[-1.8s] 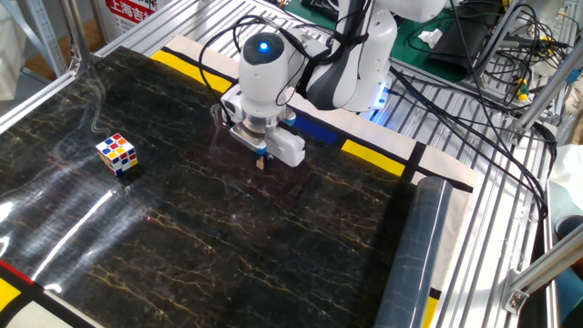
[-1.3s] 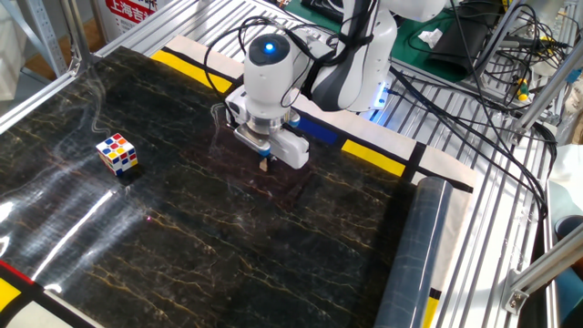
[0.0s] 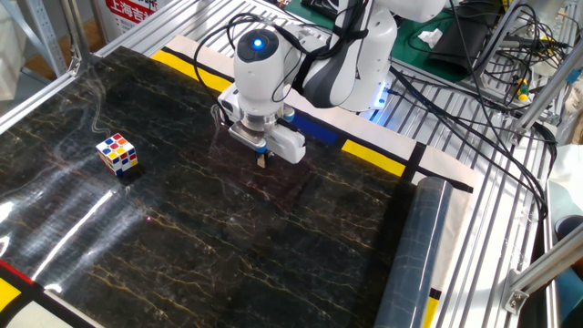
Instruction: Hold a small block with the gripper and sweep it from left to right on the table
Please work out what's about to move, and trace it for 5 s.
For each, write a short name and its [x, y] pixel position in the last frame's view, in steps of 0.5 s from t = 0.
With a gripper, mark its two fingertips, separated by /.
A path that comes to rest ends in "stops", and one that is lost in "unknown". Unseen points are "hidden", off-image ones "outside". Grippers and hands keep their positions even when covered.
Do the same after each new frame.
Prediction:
small wooden block: [261, 161] [261, 163] [261, 165] [261, 166] [261, 166] [262, 167] [263, 168] [265, 169] [271, 171] [277, 173] [282, 174]
gripper: [262, 160]/[267, 163] [261, 163]/[266, 166] [261, 162]/[266, 165] [261, 165]/[266, 167] [261, 165]/[266, 168] [261, 166]/[266, 169] [264, 168]/[268, 171] [264, 168]/[268, 171] [271, 171]/[276, 174] [276, 172]/[280, 175] [280, 173]/[285, 176]

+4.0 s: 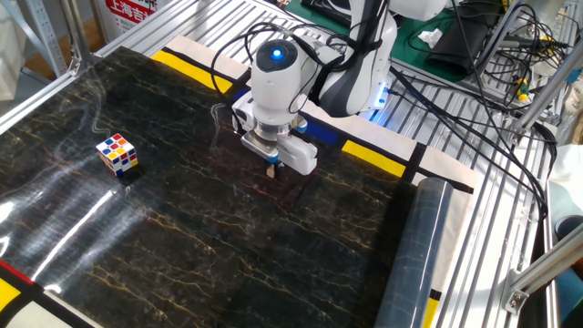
small wooden block: [271, 171] [277, 173] [282, 174] [287, 176] [291, 178] [299, 178] [317, 179] [331, 181] [331, 181] [330, 181] [323, 178]
gripper: [271, 171]/[276, 174] [276, 172]/[281, 175] [280, 173]/[285, 176] [288, 175]/[293, 178] [292, 176]/[296, 179] [295, 176]/[300, 179] [318, 178]/[322, 182] [330, 180]/[335, 184] [330, 180]/[335, 184] [326, 179]/[331, 182] [325, 178]/[330, 181]

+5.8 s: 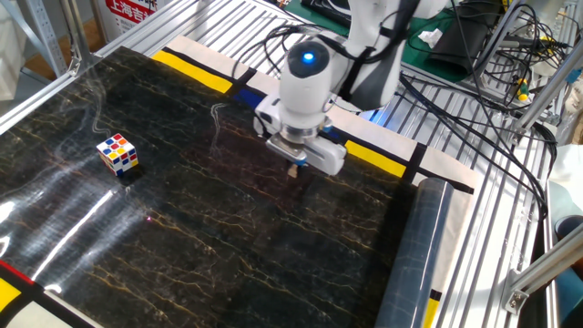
small wooden block: [293, 170] [291, 171] [289, 171] [289, 171] [289, 174] [290, 177] [289, 179] [289, 180] stops
gripper: [294, 170]/[299, 173] [288, 170]/[293, 173] [288, 171]/[293, 173] [288, 171]/[293, 173] [288, 170]/[293, 173] [289, 173]/[294, 176] [288, 179]/[293, 182] stops

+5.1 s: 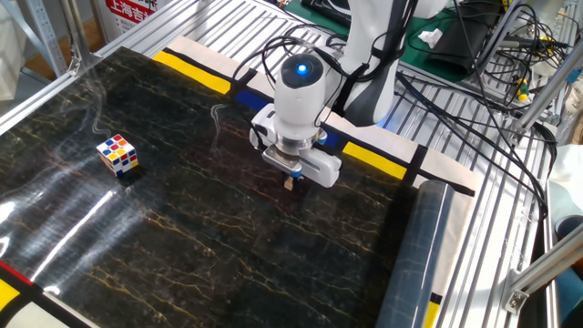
small wooden block: [290, 184] [290, 185] [293, 185] [298, 187] [301, 189] [306, 189] [313, 190] [320, 191] stops
gripper: [289, 183]/[293, 186] [289, 184]/[294, 187] [290, 185]/[295, 188] [296, 187]/[301, 190] [300, 188]/[305, 191] [302, 188]/[307, 191] [318, 190]/[323, 193] stops

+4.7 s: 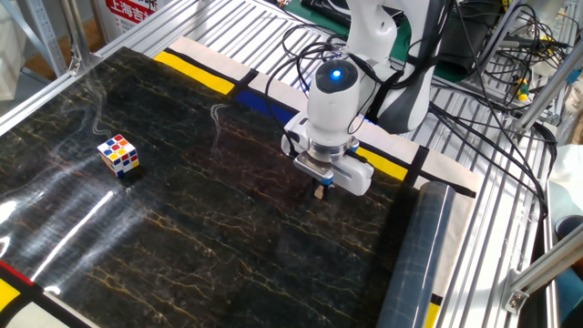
gripper: [319, 192]/[324, 195] [318, 193]/[323, 195] [318, 193]/[323, 196] [318, 193]/[323, 196] [318, 193]/[323, 196] [309, 188]/[340, 205] [304, 172]/[335, 191] [296, 153]/[328, 172] [284, 156]/[316, 174] [256, 157]/[288, 175] [255, 157]/[287, 174]

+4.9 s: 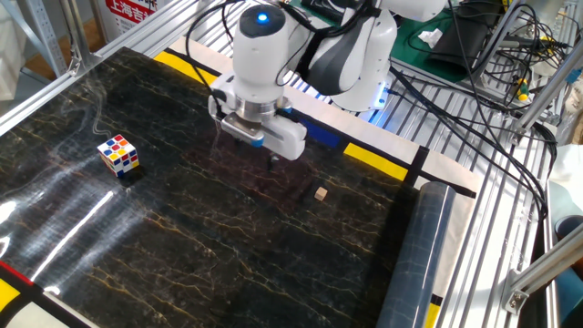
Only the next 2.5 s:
gripper: [255, 157]/[287, 174] [255, 157]/[287, 174] [255, 157]/[287, 174] [253, 161]/[253, 161] [253, 149]/[253, 149] [255, 126]/[255, 126]

